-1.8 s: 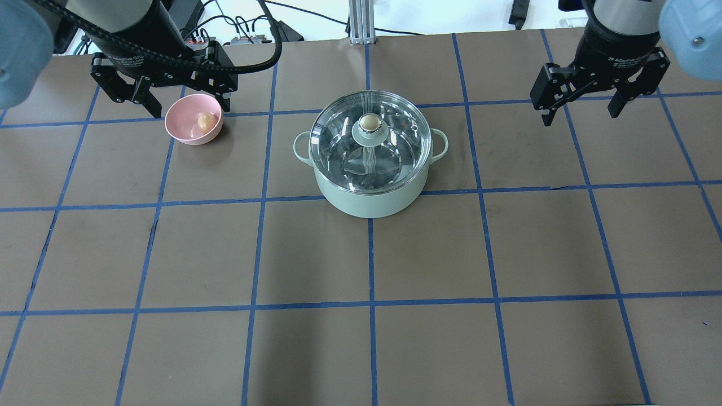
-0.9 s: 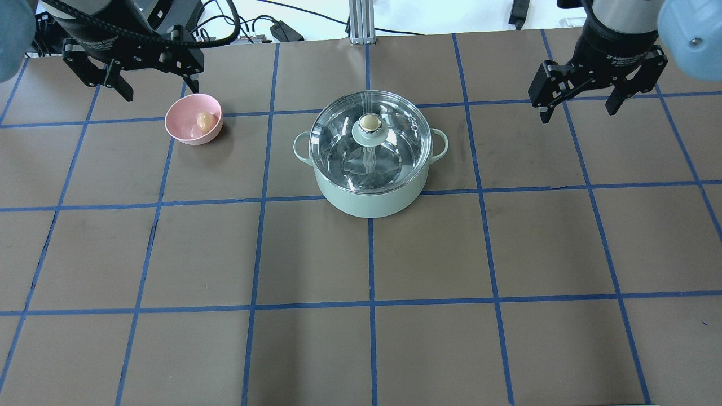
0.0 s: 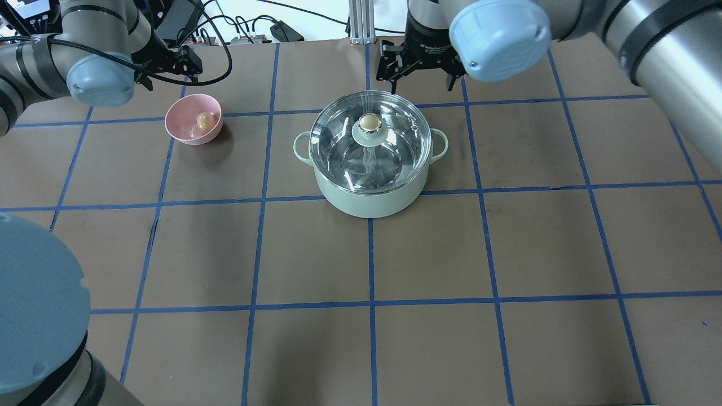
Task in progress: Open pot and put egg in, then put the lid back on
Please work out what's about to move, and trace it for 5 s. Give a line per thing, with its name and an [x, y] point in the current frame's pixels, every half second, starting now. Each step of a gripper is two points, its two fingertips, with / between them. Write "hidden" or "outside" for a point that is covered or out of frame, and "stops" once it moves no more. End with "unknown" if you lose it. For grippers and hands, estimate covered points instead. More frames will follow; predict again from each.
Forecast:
glass pot lid with knob: [370, 140] [370, 140] [370, 140] [370, 140] [369, 140] [371, 138] [397, 128] [476, 112] [550, 107] [573, 112] [588, 112]
brown egg: [205, 121] [205, 121] [205, 121] [205, 121] [205, 121] [204, 121] [201, 122] [197, 123] [192, 118] [185, 107] [233, 99]
robot's left gripper: [153, 86]/[194, 80] [161, 85]/[199, 79] [176, 100]/[212, 98] [175, 105]/[210, 103] [174, 115]/[210, 114] [177, 120]/[212, 119] [180, 123]/[214, 122] [186, 126]/[210, 125] [189, 124]/[207, 124] [173, 107]/[192, 106] [218, 94]/[240, 91]
robot's right gripper: [395, 91]/[446, 89] [353, 106]/[400, 109] [344, 121]/[390, 124] [342, 128]/[385, 131] [350, 131]/[377, 133] [351, 128]/[376, 130] [375, 114]/[402, 115] [466, 93]/[494, 94] [544, 89]/[574, 90] [559, 97]/[590, 96] [571, 97]/[602, 95]

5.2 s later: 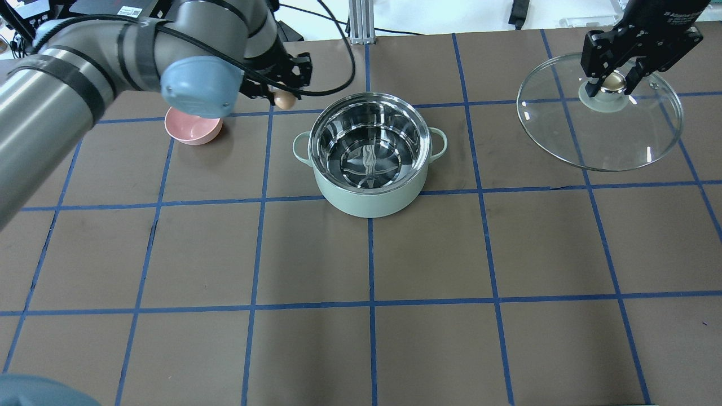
glass pot lid with knob: [599, 112] [604, 114] [607, 115] [608, 116] [586, 113] [517, 104] [476, 98] [398, 109] [381, 118] [378, 125] [374, 131]
brown egg: [284, 98] [351, 139] [379, 153] [395, 159] [403, 162] stops
robot's left gripper: [275, 101]/[297, 96] [351, 146]/[373, 141] [352, 151]/[388, 144] [313, 143]/[361, 135] [214, 150]/[274, 140] [172, 158]/[236, 148] [170, 147]/[234, 140] [168, 146]/[232, 140] stops
robot's right gripper: [585, 97]/[615, 96] [591, 100]/[621, 98] [594, 103]/[624, 100] [594, 104]/[625, 101] [582, 100]/[612, 97] [494, 92]/[523, 87] [439, 86]/[467, 83] [385, 96]/[411, 95] [365, 106]/[390, 105] [357, 112]/[382, 112] [352, 123]/[376, 123]

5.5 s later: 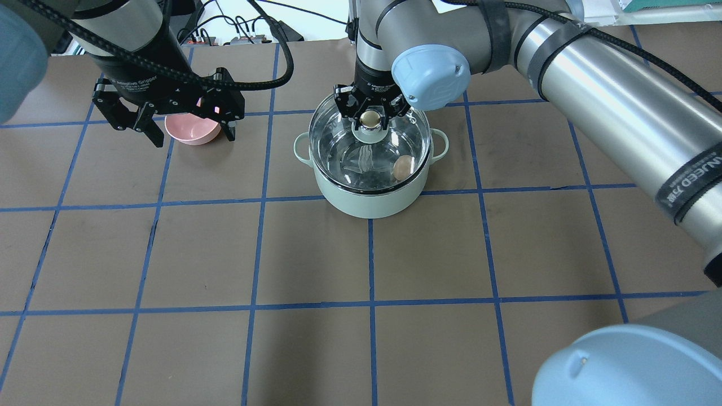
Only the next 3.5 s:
robot's left gripper: [165, 142]/[230, 136] [164, 142]/[229, 137] [161, 143]/[227, 138] [163, 144]/[228, 138] [165, 139]/[230, 133] [163, 138]/[228, 132] [179, 126]/[241, 119] [187, 118]/[248, 112]
robot's right gripper: [355, 130]/[380, 130] [357, 134]/[382, 134] [356, 136]/[382, 136] [355, 126]/[403, 126] [446, 98]/[500, 96] [508, 99]/[567, 96] [512, 107]/[571, 105] [511, 110]/[570, 108]

